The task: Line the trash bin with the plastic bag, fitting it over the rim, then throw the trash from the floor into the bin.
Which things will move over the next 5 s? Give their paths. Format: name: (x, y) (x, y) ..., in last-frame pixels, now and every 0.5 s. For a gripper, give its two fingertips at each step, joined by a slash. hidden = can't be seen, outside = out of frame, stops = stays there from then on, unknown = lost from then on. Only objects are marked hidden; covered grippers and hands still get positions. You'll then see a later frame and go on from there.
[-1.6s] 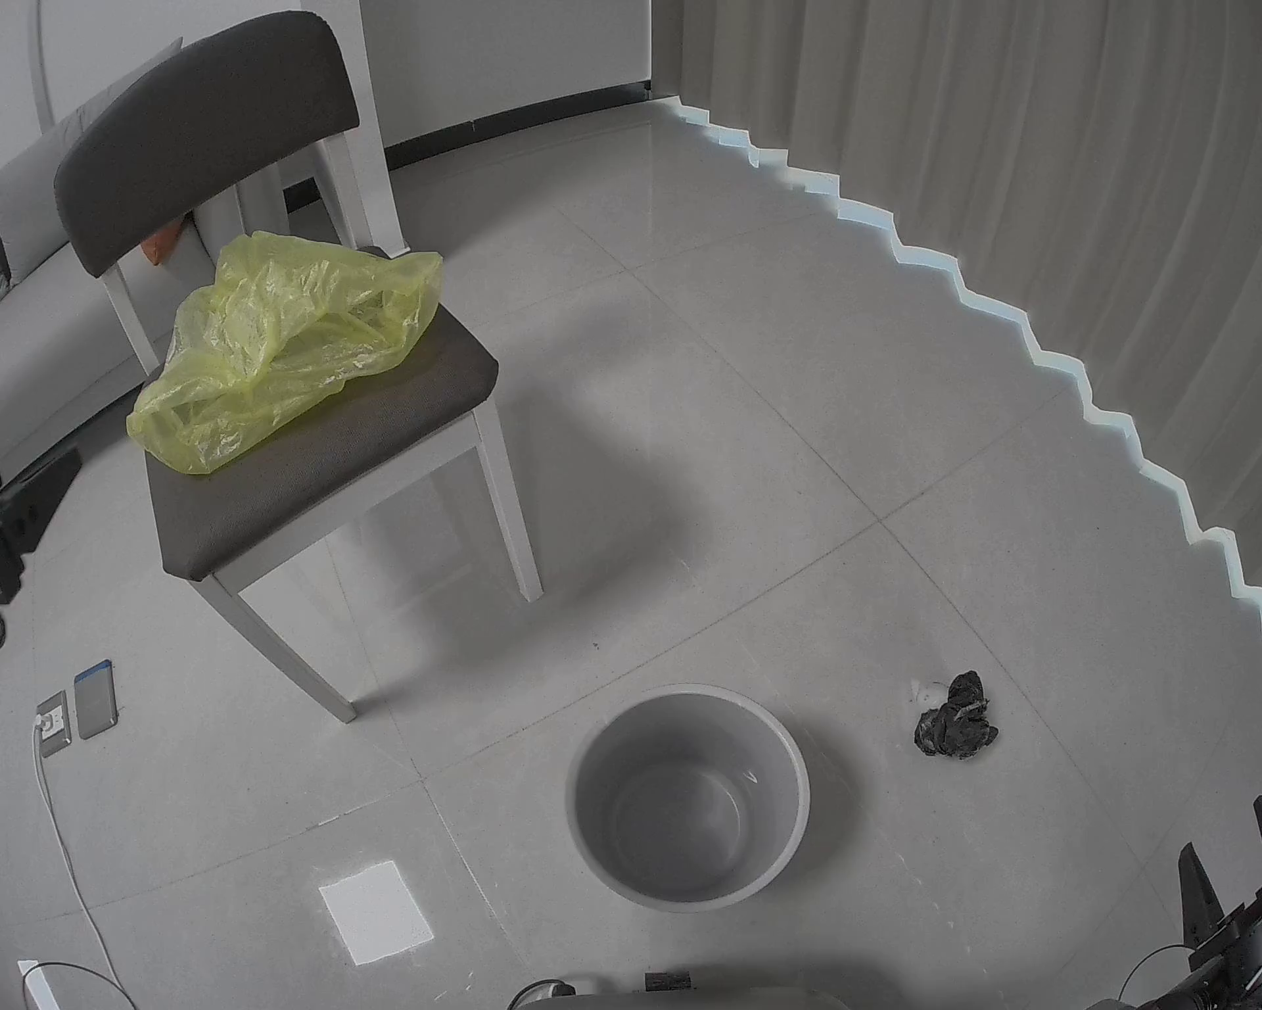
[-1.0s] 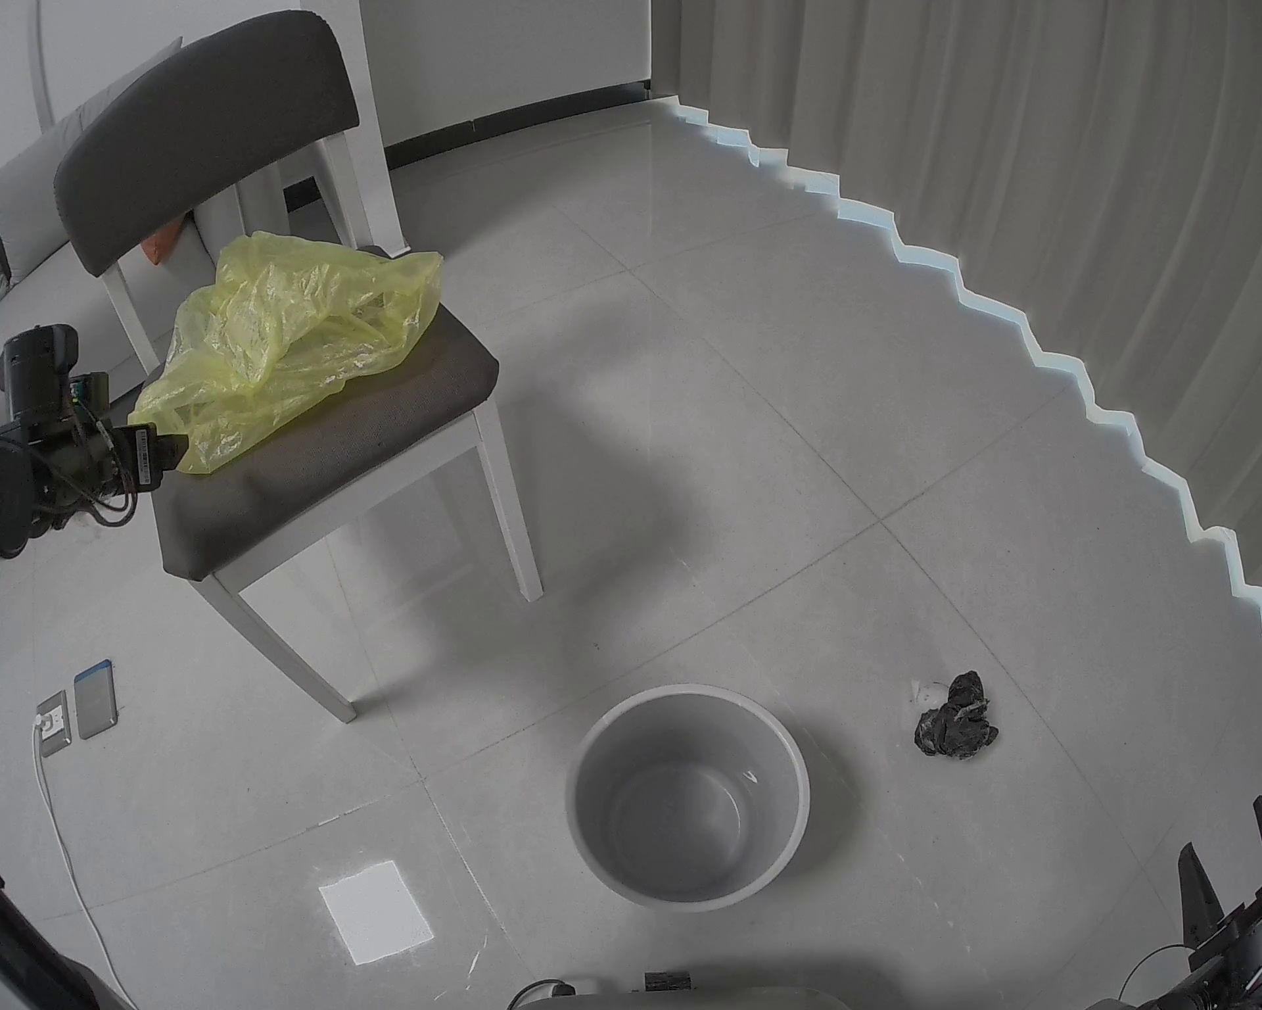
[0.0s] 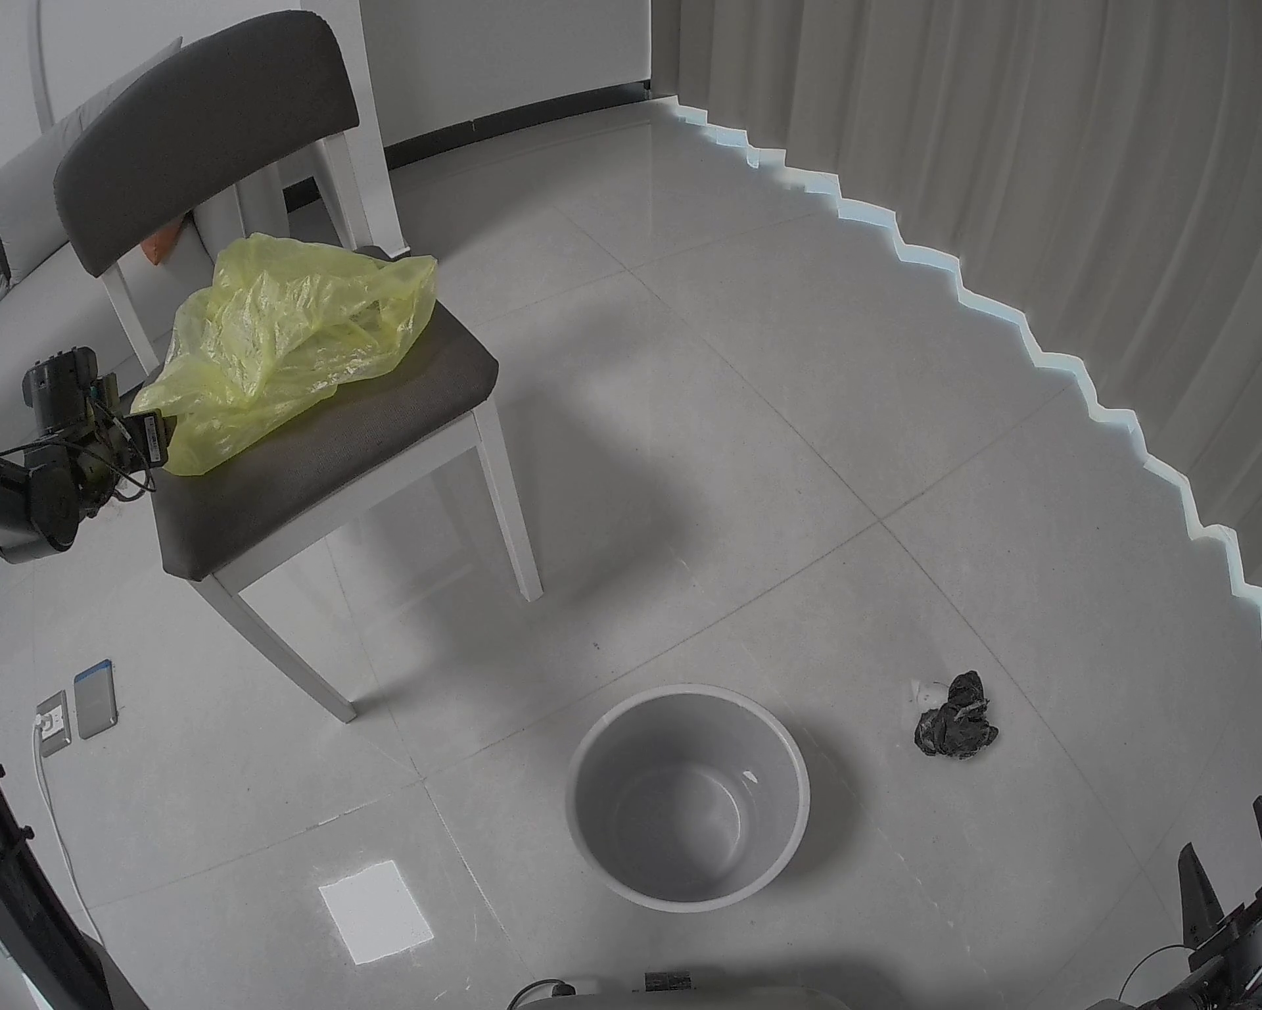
yellow plastic bag: (282, 345) (318, 323) (381, 311) (527, 381) (680, 497) (754, 530) (734, 557) (732, 568) (739, 576) (727, 577) (619, 516)
robot's left gripper: (122, 435)/(174, 425) (163, 399)/(167, 398) (276, 241)/(281, 240) (411, 308)/(417, 314) (573, 317)/(581, 325) (654, 335)/(662, 343) (655, 334)/(663, 343) (666, 340)/(674, 349) (671, 334)/(680, 343) (656, 347)/(665, 355) (377, 183)/(385, 181)
robot's right gripper: (1191, 845)/(1258, 802) (1206, 831)/outside outside (1204, 445)/(1248, 427) (1062, 423)/(1118, 408) (1014, 549)/(1068, 512) (1010, 719)/(1059, 637) (963, 770)/(1016, 684) (894, 796)/(949, 705) (909, 729)/(912, 725) (880, 700)/(884, 696)

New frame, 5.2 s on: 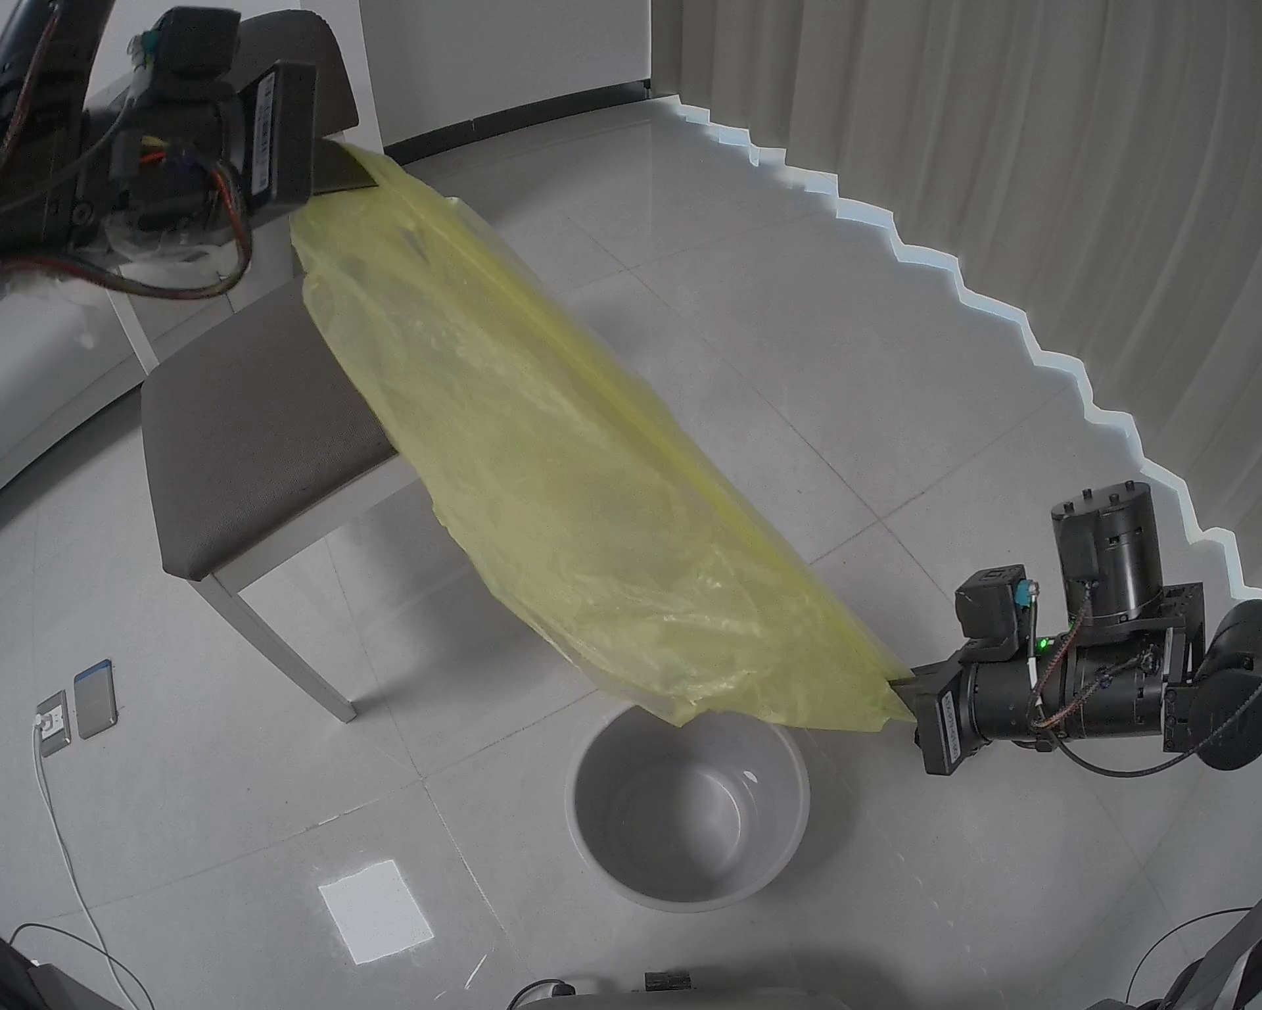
yellow plastic bag: (572, 483) (623, 612) (710, 696) (759, 736) (730, 805) (700, 860) (720, 775) (720, 809) (706, 846) (696, 839) (688, 856)
robot's left gripper: (382, 182)/(389, 179) (454, 380)/(461, 379) (533, 482)/(539, 481) (580, 632)/(586, 631) (581, 712)/(587, 712) (524, 760)/(530, 760) (577, 660)/(582, 659) (568, 706)/(573, 705) (540, 762)/(545, 761) (526, 746)/(530, 745) (496, 800)/(500, 800)
robot's right gripper: (869, 693)/(873, 690) (877, 691)/(881, 688) (951, 719)/(955, 716) (914, 722)/(918, 720) (900, 790)/(903, 787) (850, 824)/(854, 821) (863, 743)/(867, 740) (871, 785)/(874, 783) (865, 811)/(869, 809) (846, 760)/(849, 758) (866, 852)/(869, 850)

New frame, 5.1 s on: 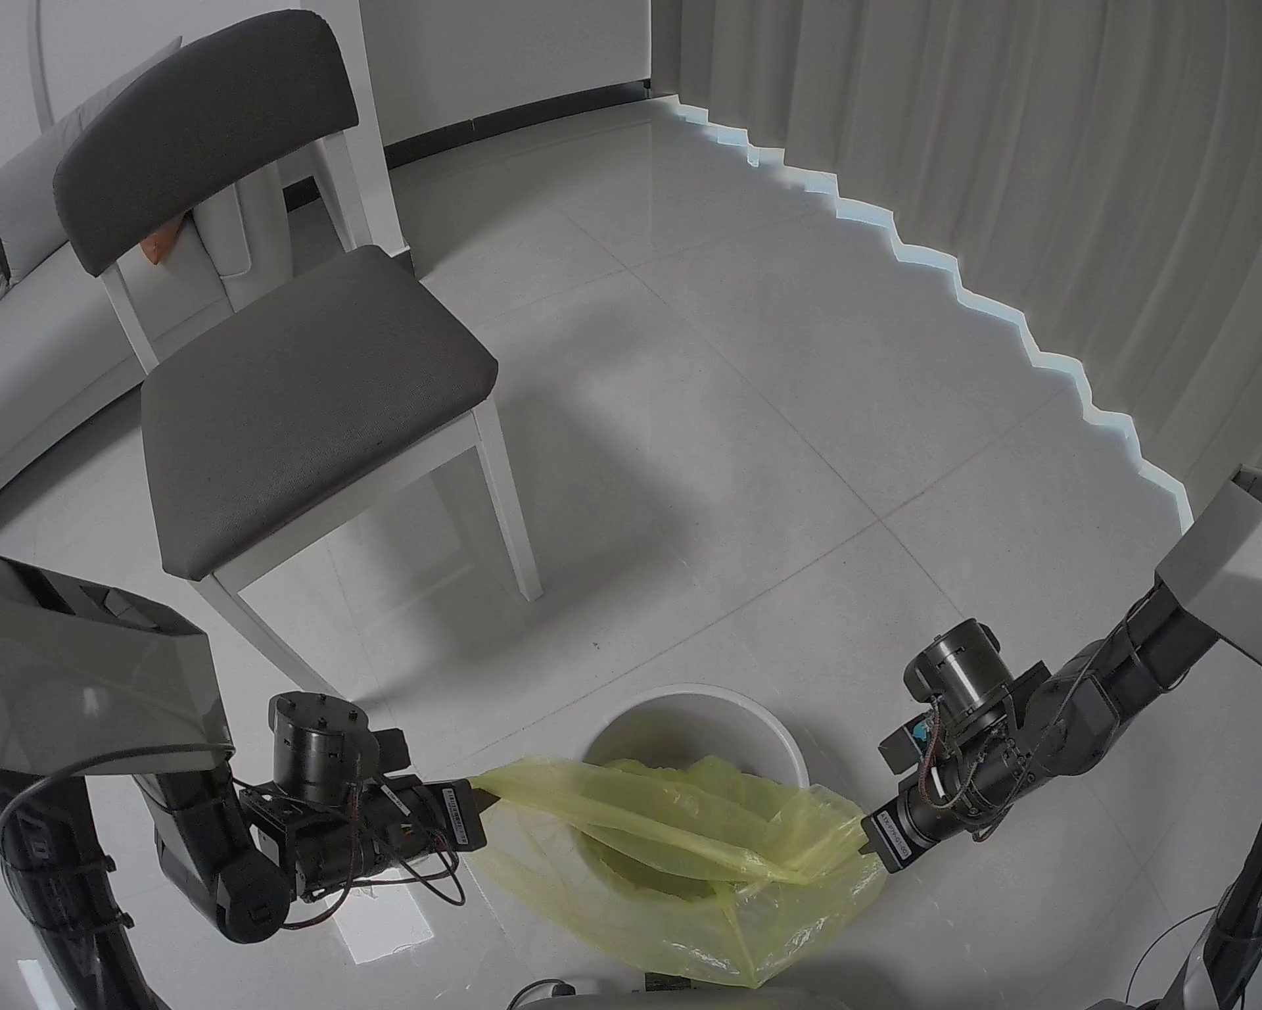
yellow plastic bag: (686, 862) (696, 832) (700, 836) (698, 836) (690, 830) (683, 827) (682, 827) (683, 824) (685, 818) (687, 810) (693, 796)
robot's left gripper: (495, 799)/(499, 799) (530, 759)/(534, 759) (537, 764)/(540, 763) (538, 758)/(542, 758) (507, 750)/(583, 739) (464, 784)/(543, 781) (423, 742)/(502, 736) (405, 719)/(484, 711) (393, 714)/(471, 704) (372, 733)/(452, 725) (380, 727)/(462, 721)
robot's right gripper: (864, 849)/(867, 846) (853, 798)/(856, 796) (872, 789)/(875, 787) (861, 841)/(932, 802) (870, 819)/(942, 763) (726, 860)/(799, 783) (700, 866)/(766, 788) (692, 853)/(755, 781) (724, 807)/(727, 804) (730, 734)/(733, 731) (748, 668)/(752, 665)

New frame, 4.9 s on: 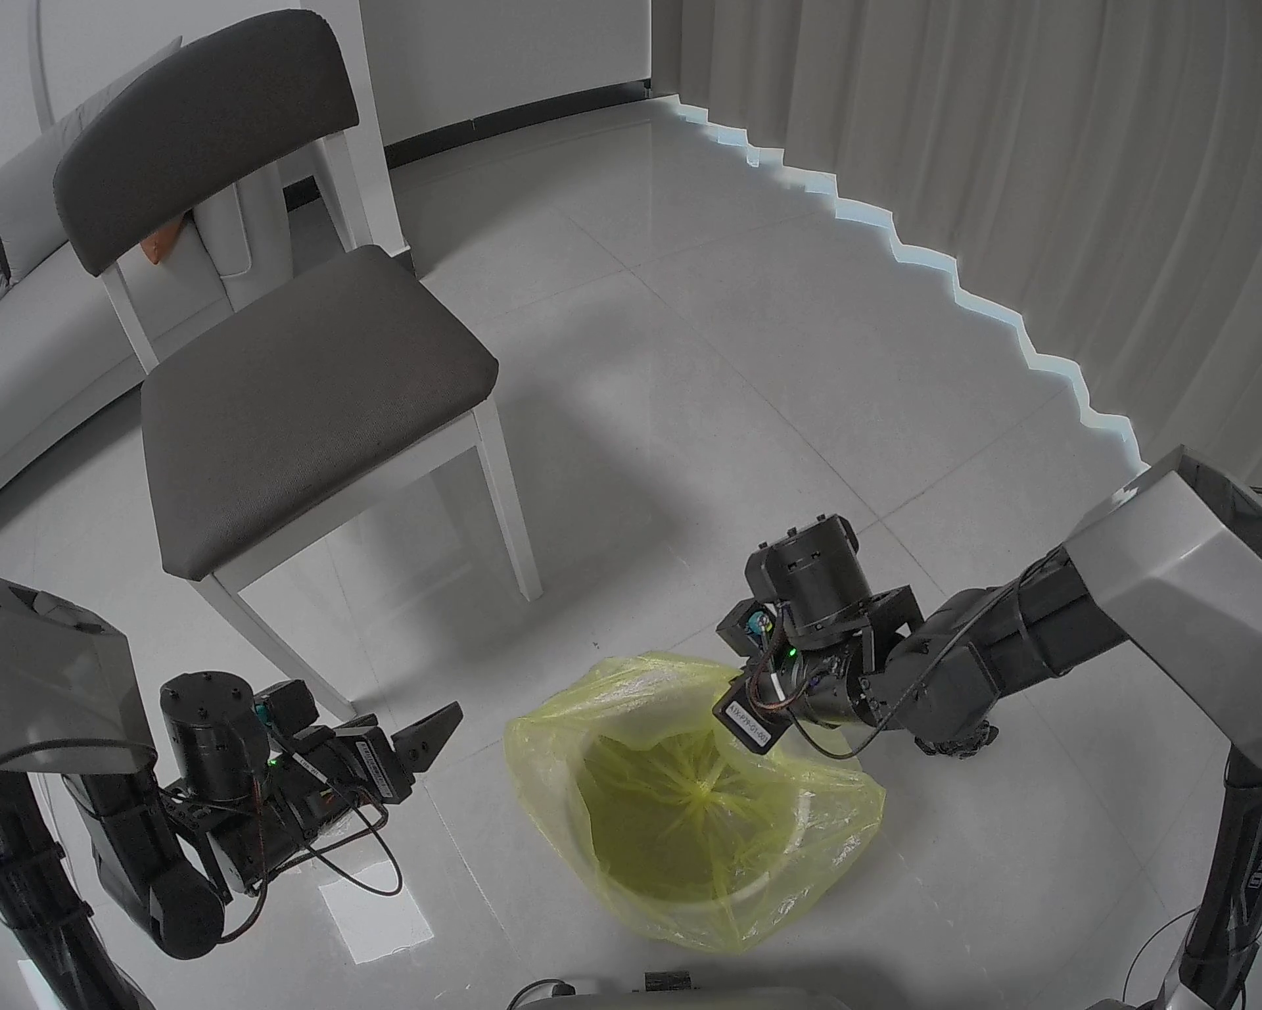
robot's left gripper: (378, 725)/(460, 719) (382, 737)/(464, 731) (381, 740)/(462, 734) (395, 731)/(476, 724) (397, 734)/(479, 728) (392, 735)/(473, 726) (392, 736)/(473, 726) (396, 740)/(477, 730) (394, 745)/(475, 735) (396, 745)/(476, 734) (416, 720)/(494, 707)
robot's right gripper: (739, 681)/(742, 678) (750, 630)/(754, 627) (738, 639)/(754, 624) (728, 648)/(802, 588) (741, 646)/(812, 590) (741, 622)/(822, 585) (780, 636)/(858, 605) (761, 666)/(833, 633) (752, 712)/(819, 678) (798, 691)/(865, 657) (838, 671)/(909, 635)

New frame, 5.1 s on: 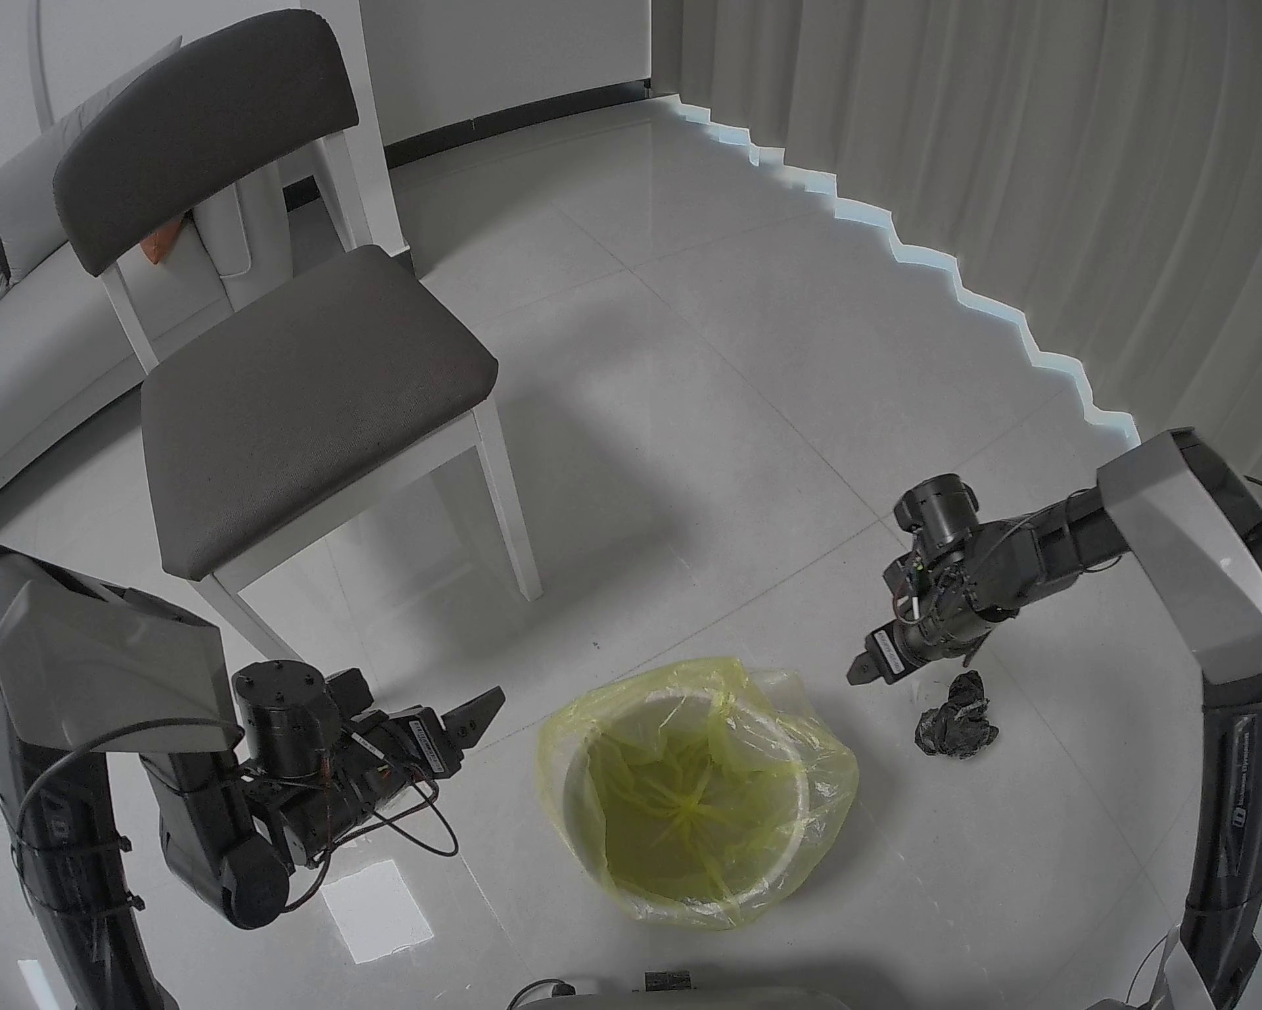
robot's left gripper: (424, 716)/(502, 703) (443, 725)/(520, 719) (437, 729)/(514, 724) (463, 721)/(538, 719) (479, 751)/(549, 756) (500, 753)/(569, 756) (500, 722)/(572, 725) (469, 717)/(541, 719) (436, 704)/(509, 707) (407, 689)/(481, 692) (409, 662)/(482, 668)
robot's right gripper: (853, 678)/(925, 640) (865, 748)/(938, 694) (832, 777)/(902, 725) (820, 789)/(885, 737) (814, 782)/(880, 729) (818, 776)/(886, 722) (825, 775)/(891, 724) (832, 772)/(898, 722) (896, 737)/(965, 691) (948, 701)/(1010, 663) (938, 690)/(998, 656)

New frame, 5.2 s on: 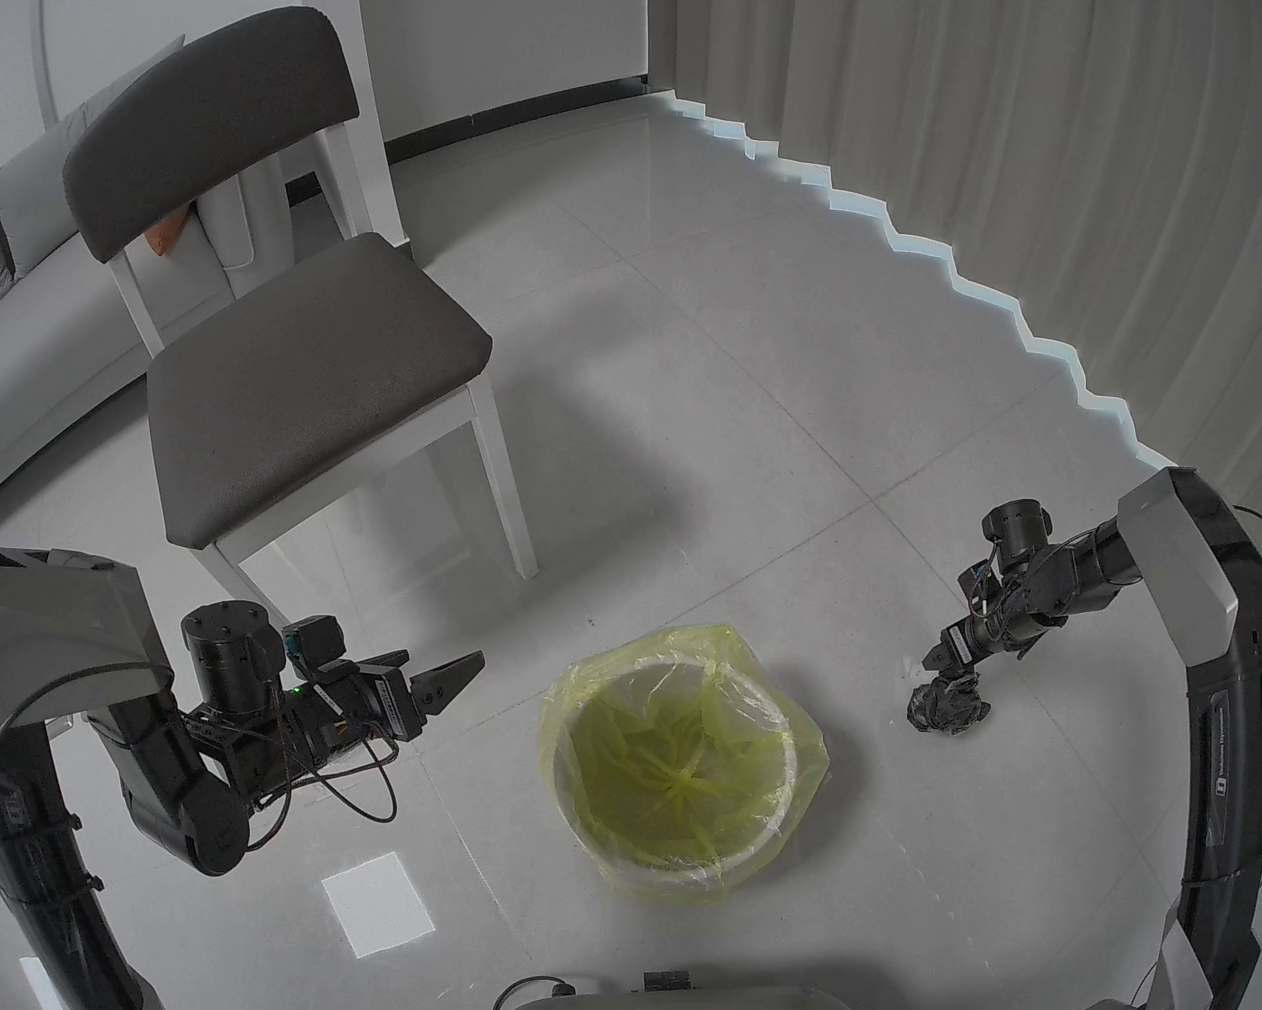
crumpled black and white trash: (947, 694) (947, 694) (947, 698) (951, 700) (957, 673) (839, 640) (722, 716) (694, 777) (694, 797) (692, 826) (692, 832)
robot's left gripper: (410, 661)/(483, 668) (414, 660)/(488, 668) (419, 663)/(493, 670) (423, 661)/(496, 669) (419, 655)/(493, 664) (400, 650)/(477, 656) (361, 649)/(441, 651) (343, 637)/(424, 636) (340, 635)/(422, 634) (344, 643)/(426, 643) (382, 673)/(467, 680)
robot's right gripper: (932, 665)/(991, 633) (928, 680)/(983, 651) (926, 695)/(981, 667) (954, 692)/(959, 689) (969, 663)/(971, 661) (867, 587)/(871, 584) (709, 713)/(713, 708) (685, 791)/(688, 787) (672, 791)/(675, 787) (673, 807)/(691, 785) (656, 809)/(718, 743)

